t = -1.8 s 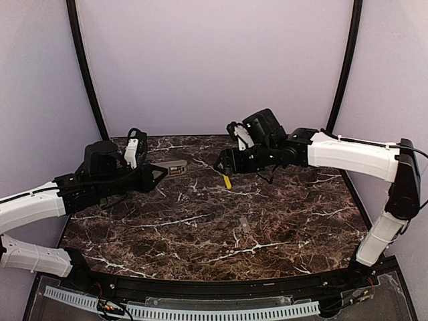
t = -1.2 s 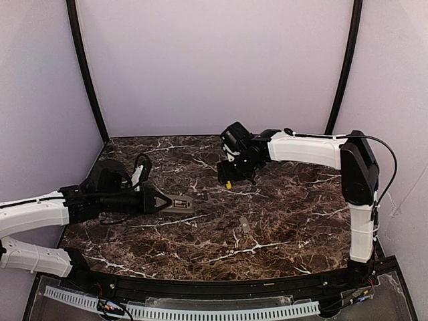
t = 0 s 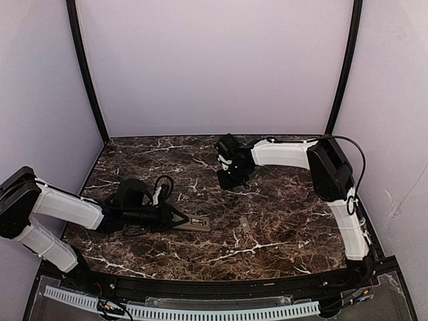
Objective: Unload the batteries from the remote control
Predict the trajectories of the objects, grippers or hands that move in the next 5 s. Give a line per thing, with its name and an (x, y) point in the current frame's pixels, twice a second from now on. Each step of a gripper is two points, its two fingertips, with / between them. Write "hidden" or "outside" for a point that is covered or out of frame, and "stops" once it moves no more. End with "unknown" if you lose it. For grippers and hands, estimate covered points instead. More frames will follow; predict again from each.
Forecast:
grey remote control: (190, 223) (191, 225) (198, 229) (197, 232) stops
yellow-handled screwdriver: (225, 177) (225, 177) (233, 159) (235, 164) (224, 170) (209, 178) (206, 189) (206, 193) (206, 194) (205, 192) (208, 171)
robot's left gripper: (184, 222)/(188, 219) (186, 224)/(189, 222) (188, 231)/(196, 227) (178, 232)/(196, 223) (167, 210)/(185, 211) (191, 183)/(195, 190) (204, 188)/(203, 191) (205, 189)/(204, 191) (204, 191)/(204, 192) (201, 188)/(201, 189) (203, 168)/(204, 168)
robot's right gripper: (223, 187)/(232, 184) (227, 187)/(230, 186) (240, 172)/(243, 171) (245, 179)/(248, 178) (239, 186)/(241, 184) (230, 201)/(230, 199) (229, 209)/(228, 208) (228, 211)/(227, 210) (227, 212)/(226, 209) (222, 197)/(226, 186) (228, 166)/(232, 165)

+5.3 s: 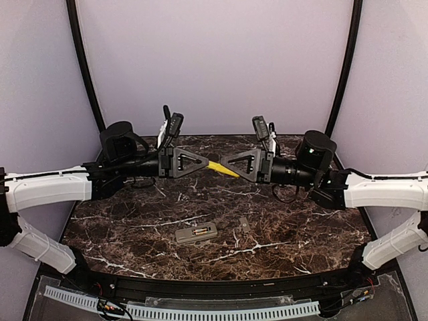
yellow-handled screwdriver: (212, 165) (213, 163) (212, 163) (213, 167) (229, 170) (244, 176) (257, 180) (256, 186) (256, 190) (256, 194) (255, 196)
robot's left gripper: (207, 163)/(207, 162) (207, 161)/(207, 160) (208, 161)/(208, 161) (208, 162)/(207, 161) (184, 171)/(190, 177) (163, 197)/(178, 210) (165, 216)/(179, 233) (171, 227)/(183, 243) (172, 225)/(185, 244) (181, 229)/(188, 247) (185, 230)/(189, 243)
robot's right gripper: (222, 161)/(223, 163) (216, 163)/(217, 165) (213, 163)/(213, 164) (213, 165)/(213, 165) (233, 165)/(235, 165) (247, 175)/(250, 175) (260, 178)/(264, 178) (259, 183)/(262, 183) (252, 191)/(255, 191) (257, 193)/(260, 192) (258, 194)/(261, 194)

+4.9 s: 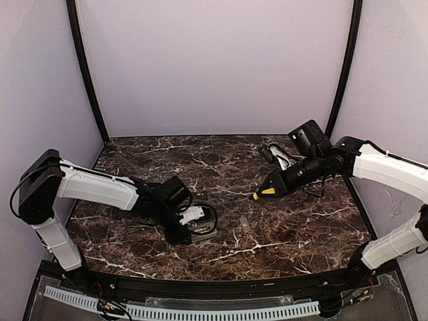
grey remote control: (197, 231) (202, 226) (207, 221) (212, 227) (219, 239) (222, 246) stops
yellow-handled screwdriver: (256, 196) (249, 201) (243, 206) (244, 215) (251, 223) (255, 231) (254, 233) (254, 229) (254, 224) (253, 222) (252, 221)
robot's left gripper: (185, 230)/(189, 243) (187, 218)/(191, 233) (192, 213)/(196, 229) (197, 220)/(201, 236) (205, 235)/(210, 250) (209, 244)/(215, 258) (196, 237)/(208, 263) (190, 236)/(200, 264) (203, 238)/(212, 262) (210, 240)/(215, 259) (216, 243)/(219, 256)
robot's right gripper: (258, 194)/(261, 193) (253, 199)/(255, 198) (244, 202)/(246, 202) (242, 216)/(245, 215) (251, 228)/(254, 227) (259, 226)/(262, 225) (255, 229)/(258, 228) (253, 226)/(256, 226) (255, 222)/(258, 222) (252, 218)/(256, 218) (252, 218)/(255, 217)

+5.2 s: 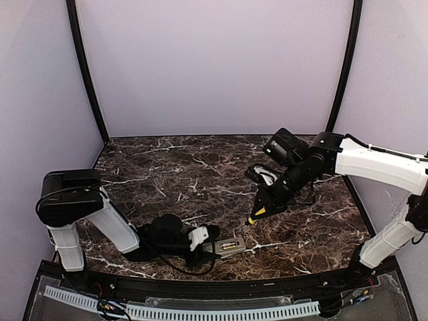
grey remote control: (225, 247) (219, 228) (211, 205) (216, 217) (218, 220) (218, 220) (215, 222) (215, 227) (214, 234) (215, 237) (216, 239)
yellow-handled screwdriver: (251, 221) (255, 215) (258, 208) (251, 207) (239, 209) (238, 212) (237, 215) (236, 219) (235, 224) (237, 228) (238, 229)
robot's left gripper: (217, 242)/(220, 257) (217, 229)/(222, 245) (197, 203)/(207, 217) (205, 213)/(212, 229) (206, 215)/(212, 231) (205, 214)/(211, 230) (204, 215)/(210, 231) (202, 220)/(208, 236) (207, 225)/(214, 240) (207, 231)/(214, 246) (209, 233)/(216, 247)
robot's right gripper: (253, 218)/(256, 217) (254, 219)/(258, 218) (260, 206)/(264, 205) (257, 203)/(261, 202) (242, 206)/(246, 204) (240, 210)/(244, 208) (240, 212)/(244, 210) (237, 216)/(241, 215) (235, 223)/(240, 221) (239, 229)/(244, 227) (239, 229)/(244, 227)

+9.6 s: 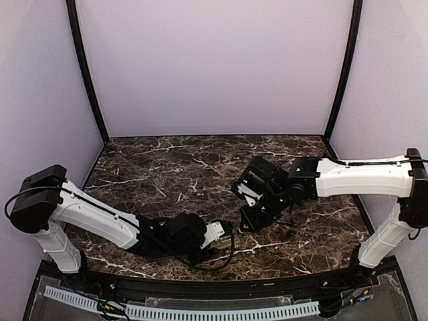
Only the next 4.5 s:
yellow-handled screwdriver: (240, 230) (241, 232) (241, 232) (244, 232) (245, 234) (245, 237) (246, 237) (247, 237) (248, 235) (249, 229)
robot's left gripper: (211, 236)/(218, 250) (211, 236)/(218, 251) (212, 236)/(219, 251) (212, 236)/(219, 250) (206, 242)/(211, 257) (205, 241)/(209, 257) (204, 240)/(208, 257) (203, 239)/(207, 256) (204, 236)/(208, 253) (203, 231)/(209, 248)
robot's right gripper: (242, 229)/(246, 227) (242, 229)/(246, 228) (243, 230)/(247, 228) (246, 230)/(249, 229) (246, 237)/(249, 236) (247, 237)/(249, 236) (248, 237)/(250, 236) (249, 237)/(250, 236) (250, 234)/(252, 234) (250, 229)/(252, 228)

